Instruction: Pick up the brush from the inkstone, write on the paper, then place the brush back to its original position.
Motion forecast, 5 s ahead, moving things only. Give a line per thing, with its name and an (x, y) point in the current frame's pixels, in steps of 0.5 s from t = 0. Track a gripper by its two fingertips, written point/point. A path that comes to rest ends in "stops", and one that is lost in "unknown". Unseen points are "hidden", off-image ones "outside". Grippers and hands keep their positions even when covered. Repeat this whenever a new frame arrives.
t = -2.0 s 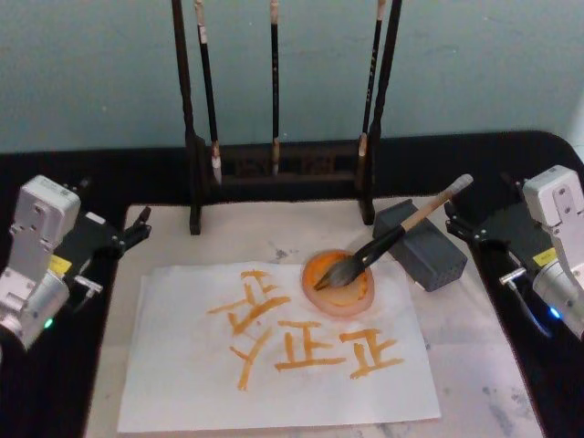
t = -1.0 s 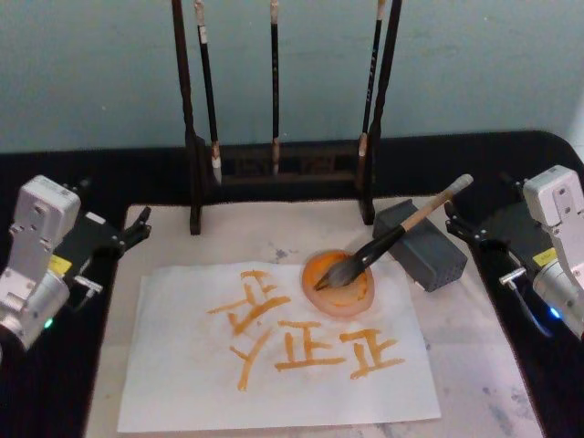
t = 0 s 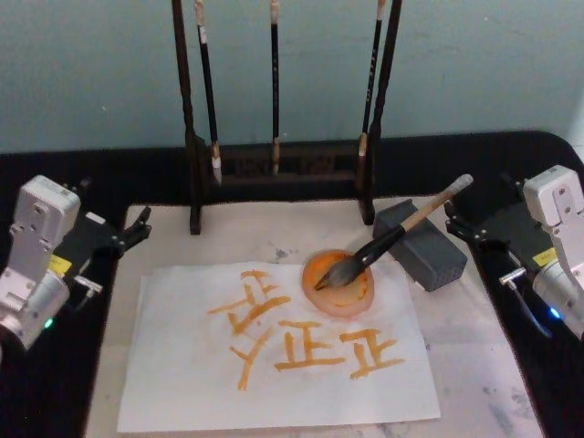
large calligraphy brush: (390, 237) (390, 237) (390, 237) (390, 237) (390, 237) (390, 237) (390, 237) (390, 237) (390, 237) (390, 235) (393, 211)
robot's right gripper: (447, 203)/(500, 173) (448, 201)/(501, 171) (448, 192)/(498, 182) (445, 182)/(480, 201) (433, 175)/(461, 204) (424, 167)/(449, 197) (422, 168)/(447, 197) (426, 173)/(442, 191) (434, 180)/(438, 185) (433, 178)/(438, 183) (435, 142)/(440, 147)

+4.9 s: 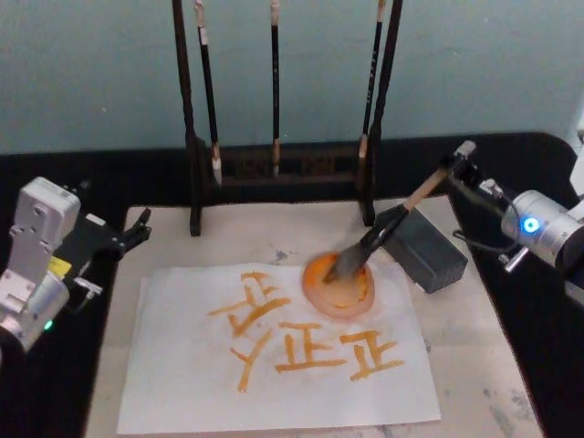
large calligraphy brush: (395, 217) (385, 188) (361, 173) (328, 179) (310, 196) (292, 223) (269, 248) (252, 257) (241, 250) (238, 257) (235, 264)
robot's right gripper: (435, 152)/(440, 157) (423, 110)/(429, 113) (382, 89)/(390, 89) (335, 100)/(343, 96) (310, 122)/(317, 116) (288, 148)/(295, 141) (260, 175)/(267, 167) (239, 187)/(246, 178) (228, 177)/(235, 169) (223, 188)/(229, 180) (217, 199)/(224, 191)

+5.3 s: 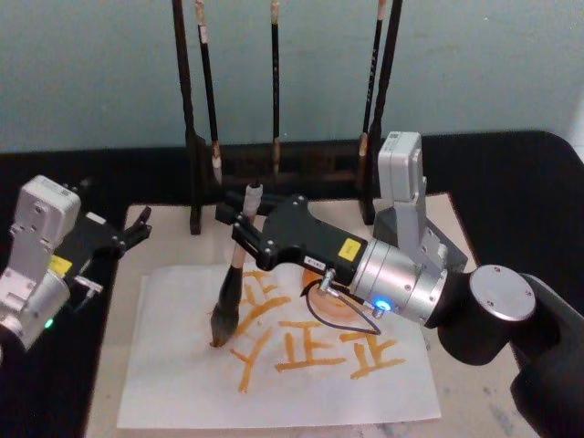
large calligraphy brush: (235, 267) (242, 265) (255, 256) (268, 231) (306, 179) (362, 155) (388, 175) (397, 192) (395, 203) (393, 213) (392, 219)
robot's right gripper: (219, 203)/(226, 194) (228, 200)/(234, 192) (241, 193)/(248, 184) (254, 167)/(261, 158) (319, 95)/(327, 90) (396, 71)/(404, 71) (434, 101)/(441, 103) (437, 126)/(443, 129) (433, 137)/(438, 142) (433, 146)/(439, 150) (432, 153)/(437, 157)

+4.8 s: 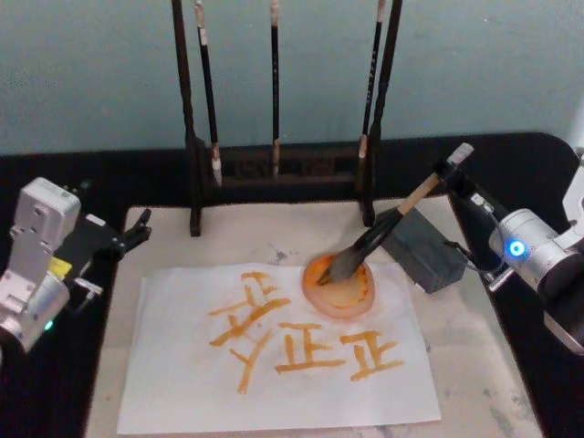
large calligraphy brush: (392, 218) (392, 219) (392, 220) (392, 222) (393, 223) (395, 224) (396, 226) (398, 229) stops
robot's right gripper: (432, 150)/(437, 155) (432, 153)/(437, 158) (432, 154)/(437, 159) (425, 147)/(441, 162) (420, 142)/(447, 167) (419, 142)/(447, 167) (415, 152)/(444, 175) (419, 157)/(448, 180) (422, 162)/(451, 185) (430, 168)/(460, 190) (446, 180)/(475, 203)

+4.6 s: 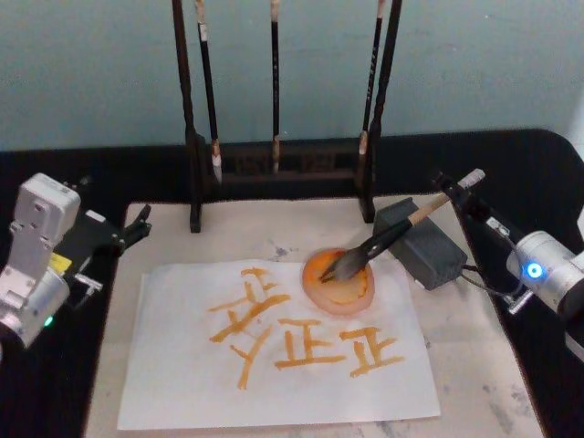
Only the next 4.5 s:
robot's right gripper: (434, 170)/(463, 192) (449, 184)/(478, 207) (439, 185)/(476, 195) (395, 192)/(445, 171) (379, 202)/(429, 172) stops

